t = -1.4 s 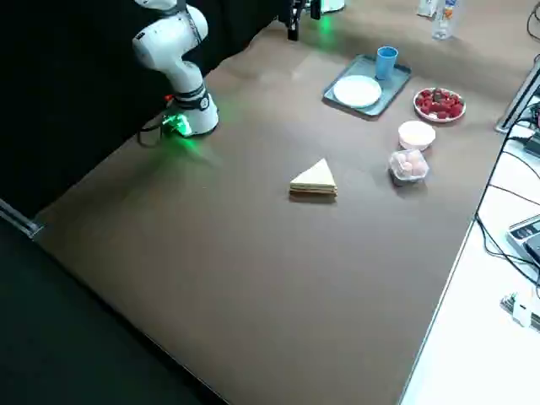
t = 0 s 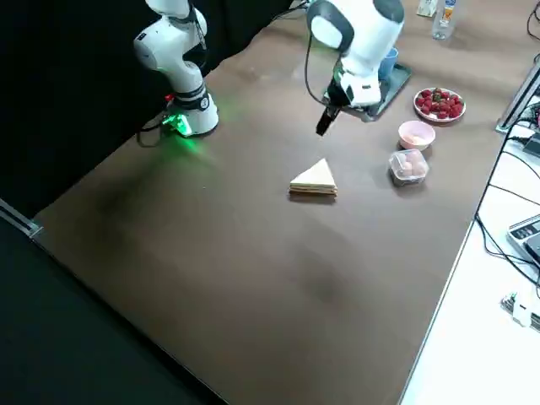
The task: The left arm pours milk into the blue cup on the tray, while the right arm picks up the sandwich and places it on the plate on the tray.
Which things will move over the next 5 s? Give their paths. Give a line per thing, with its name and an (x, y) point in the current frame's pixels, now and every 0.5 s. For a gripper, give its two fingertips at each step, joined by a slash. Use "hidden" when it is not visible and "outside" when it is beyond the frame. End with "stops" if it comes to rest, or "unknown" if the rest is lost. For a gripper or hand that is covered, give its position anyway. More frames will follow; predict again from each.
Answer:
triangular sandwich: (315, 180) (315, 180) (315, 180) (315, 180) (315, 180) (314, 178) (314, 177) (318, 168) (336, 132) (355, 97) (366, 76)
robot's left gripper: outside outside outside outside outside outside outside outside outside/(440, 2) stops
robot's right gripper: (322, 132)/(334, 111) (324, 167)/(336, 147) (322, 174)/(333, 152) (326, 186)/(332, 165) (329, 186)/(335, 164) (326, 194)/(332, 171) (319, 187)/(324, 171) (324, 175)/(325, 171) (354, 124)/(355, 120) (375, 81)/(376, 79) (375, 78)/(375, 76)

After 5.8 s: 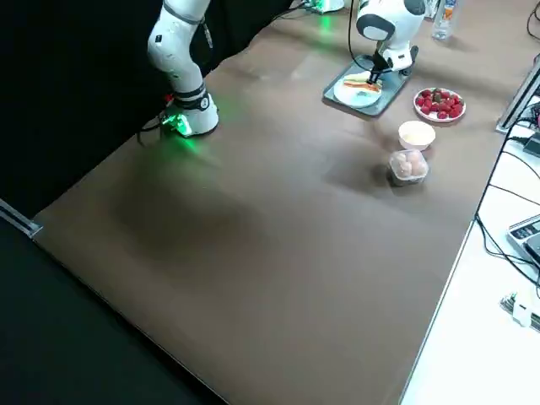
small milk carton: (428, 6) hidden hidden hidden hidden hidden hidden hidden (408, 15) (405, 18) (403, 22)
robot's left gripper: (423, 4)/(437, 8) (426, 4)/(437, 7) outside/(442, 1) outside outside outside outside outside (406, 10)/(417, 14) (405, 15)/(415, 19) (402, 17)/(413, 20)
robot's right gripper: (372, 80)/(372, 78) (368, 85)/(372, 78) (374, 87)/(379, 74) (372, 83)/(379, 65) (347, 56)/(362, 33) (335, 39)/(351, 18) (325, 48)/(343, 29) stops

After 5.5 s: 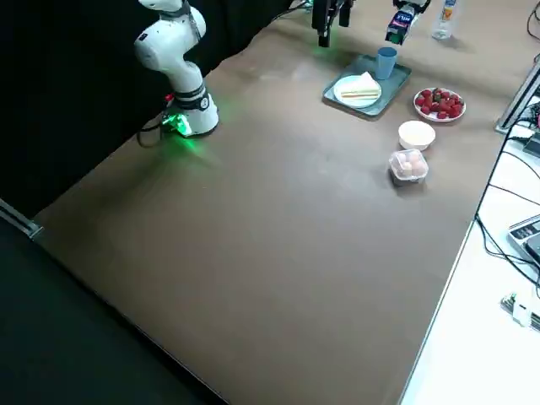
small milk carton: (401, 24) (401, 26) (408, 13) hidden hidden hidden hidden hidden hidden (430, 8) (430, 8)
robot's left gripper: (402, 19)/(412, 22) (401, 20)/(412, 24) (406, 15)/(417, 18) outside outside outside outside outside outside (427, 6)/(437, 8) (426, 6)/(439, 10)

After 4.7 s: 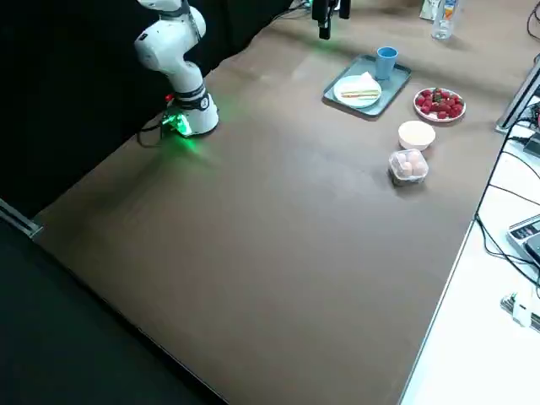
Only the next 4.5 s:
robot's left gripper: (427, 6)/(437, 9) (426, 7)/(442, 11) outside outside outside outside outside outside outside outside

